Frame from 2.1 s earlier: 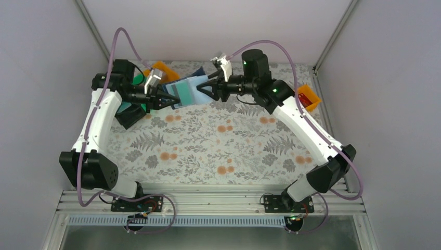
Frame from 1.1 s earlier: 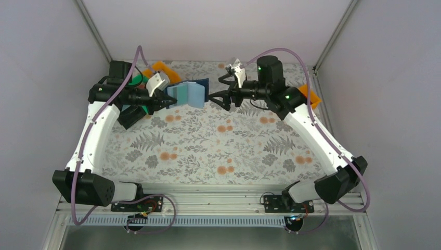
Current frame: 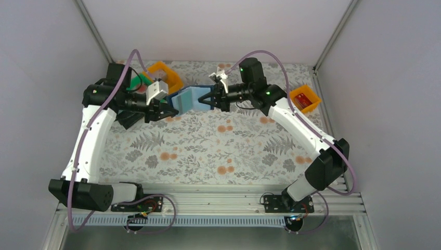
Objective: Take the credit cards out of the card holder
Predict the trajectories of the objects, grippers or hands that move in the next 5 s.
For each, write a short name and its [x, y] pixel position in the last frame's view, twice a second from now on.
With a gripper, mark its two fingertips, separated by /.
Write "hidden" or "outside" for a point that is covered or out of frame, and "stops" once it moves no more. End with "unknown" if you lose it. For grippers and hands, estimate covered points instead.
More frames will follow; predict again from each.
blue card holder: [191, 99] [191, 101] [191, 102] [192, 103] [192, 105] [193, 104] [195, 104] [196, 103] [193, 99] [184, 98] [181, 99]
teal credit card: [184, 102] [185, 104] [185, 105] [185, 106] [186, 108] [188, 105] [191, 105] [193, 105] [189, 102] [184, 98] [182, 96]
robot's left gripper: [177, 105]/[178, 111] [177, 108]/[177, 110] [175, 106]/[176, 110] [175, 108]/[175, 109] [174, 105]/[174, 110] [176, 103]/[176, 104] [181, 101]/[181, 104] [184, 105]/[184, 106] [181, 102]/[181, 102] [177, 100]/[177, 100] [174, 99]/[175, 99]
robot's right gripper: [199, 100]/[199, 99] [199, 102]/[199, 101] [200, 104]/[200, 103] [200, 105]/[200, 104] [201, 107]/[201, 106] [202, 107]/[202, 106] [202, 107]/[202, 107] [203, 106]/[203, 104] [211, 93]/[221, 83] [181, 102]/[193, 92] [175, 106]/[186, 98]

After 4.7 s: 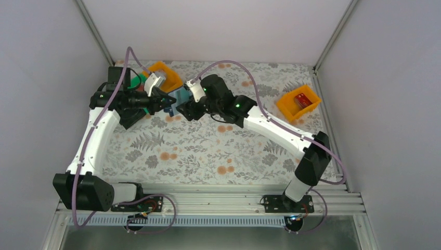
blue card holder: [181, 99] [181, 99] [181, 98] [184, 96] [186, 101] [189, 107] [189, 108] [191, 103] stops
teal credit card: [183, 97] [182, 95] [183, 95] hidden [198, 103] [200, 107] [200, 108] [199, 104] [196, 101] [194, 102] [194, 104]
red credit card: hidden hidden hidden [182, 99] [182, 103] [185, 109] [184, 109] [183, 103] [181, 96] stops
robot's left gripper: [175, 99]/[176, 100] [175, 99]/[175, 99] [175, 99]/[176, 100] [177, 100]/[177, 100] [176, 103]/[176, 103] [177, 108]/[177, 108] [177, 108]/[177, 109] [153, 87]/[159, 92] [190, 99]/[191, 104] stops
robot's right gripper: [177, 108]/[189, 98] [176, 105]/[186, 98] [179, 106]/[188, 99] [185, 108]/[195, 99] [197, 99]/[209, 89] [205, 110]/[212, 94] [205, 104]/[205, 103] [211, 94]/[211, 94] [198, 96]/[199, 96] [199, 98]/[199, 98] [198, 101]/[199, 100]

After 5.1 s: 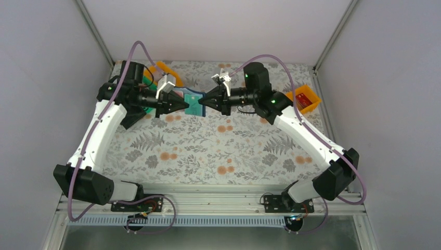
blue card holder: [189, 101] [190, 103] [192, 105] [192, 105] [192, 104] [196, 103] [205, 103] [203, 115] [204, 127] stops
teal credit card: [194, 105] [193, 107] [192, 108] [191, 108] [192, 108] [189, 106] [180, 104] [176, 103] [177, 106] [180, 113] [182, 110]
red credit card: [178, 99] [179, 101] [179, 104] [179, 105] [178, 103] [183, 102] [196, 102] [195, 116] [198, 126] stops
robot's left gripper: [189, 105]/[189, 105] [188, 107]/[188, 107] [186, 105]/[186, 109] [183, 108]/[183, 108] [185, 104]/[185, 109] [188, 108]/[188, 109] [176, 104]/[176, 104] [172, 101]/[172, 101] [172, 105]/[172, 105] [179, 113]/[179, 113] [179, 113]/[180, 116]
robot's right gripper: [198, 101]/[199, 101] [200, 109]/[202, 101] [201, 107]/[201, 107] [202, 108]/[202, 107] [202, 109]/[202, 108] [202, 109]/[202, 108] [217, 103]/[218, 103] [201, 119]/[202, 119] [219, 118]/[235, 120] [188, 109]/[192, 93] [187, 111]/[187, 111]

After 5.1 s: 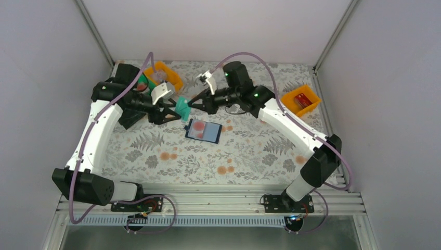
teal credit card: [183, 108] [196, 107] hidden hidden hidden [121, 106] stops
robot's left gripper: [177, 105]/[180, 116] [197, 90]/[202, 106] [195, 97]/[197, 109] [196, 100]/[196, 100] [144, 91]/[144, 91] [115, 94]/[115, 94] [120, 99]/[120, 99] [115, 100]/[115, 100] [113, 102]/[113, 102] [110, 97]/[116, 103] [113, 89]/[122, 100]
robot's right gripper: [189, 104]/[189, 104] [203, 102]/[203, 102] [202, 99]/[202, 99] [202, 98]/[203, 99] [223, 76]/[233, 89] [238, 80]/[251, 86] [240, 81]/[252, 87] [242, 81]/[253, 87] [242, 81]/[253, 87] [242, 81]/[253, 87] [242, 87]/[253, 93]

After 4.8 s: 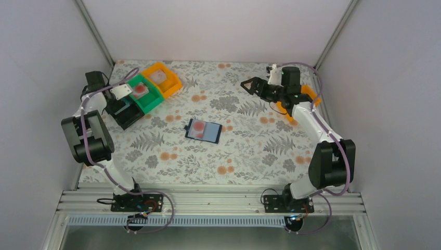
blue card holder: [204, 131] [204, 131] [203, 130] [200, 126] [201, 123] [203, 122] [207, 121] [208, 120] [208, 121] [207, 122] [208, 97]
red credit card: [198, 129] [198, 129] [198, 128] [195, 125] [196, 123] [198, 122] [201, 121] [203, 121] [202, 122] [200, 122] [200, 98]
robot's left gripper: [113, 94]/[122, 104] [148, 80]/[157, 93] [181, 126]/[186, 128] [184, 130]/[190, 131] [191, 127]/[196, 129] [194, 124]/[195, 125] [197, 124]/[199, 125] [190, 120]/[194, 124] [190, 125]/[197, 126] [193, 122]/[198, 123] [182, 98]/[188, 103]
robot's right gripper: [242, 84]/[253, 90] [217, 115]/[229, 116] [202, 132]/[210, 134] [199, 125]/[206, 126] [195, 123]/[201, 124] [196, 122]/[202, 123] [192, 108]/[203, 110] [205, 106]/[223, 104] [209, 118]/[223, 116] [202, 119]/[210, 120] [206, 105]/[207, 106]

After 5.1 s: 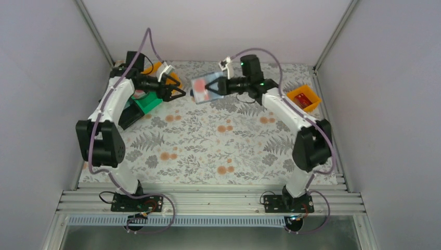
blue card holder: [208, 87] [202, 73] [203, 75] [203, 75] [202, 74] [197, 73] [190, 71] [187, 71] [195, 78] [194, 83] [192, 86]
red credit card: [200, 89] [193, 75] [194, 78] [194, 78] [192, 76] [188, 75] [185, 72] [191, 76] [201, 86] [189, 111] [176, 144]
robot's left gripper: [180, 84]/[186, 94] [188, 72]/[187, 80] [186, 78]/[185, 84] [186, 76]/[186, 80] [191, 78]/[190, 88] [194, 81]/[194, 82] [180, 78]/[180, 79] [180, 77]/[181, 78] [188, 84]/[189, 85] [187, 90]/[187, 90] [187, 92]/[187, 92]
robot's right gripper: [205, 88]/[206, 88] [199, 73]/[200, 72] [201, 76]/[201, 75] [201, 76]/[201, 75] [200, 73]/[200, 72] [196, 75]/[198, 70] [211, 68]/[225, 64] [195, 84]/[202, 78] [207, 88]/[217, 76] [209, 88]/[209, 88] [210, 87]/[212, 83]

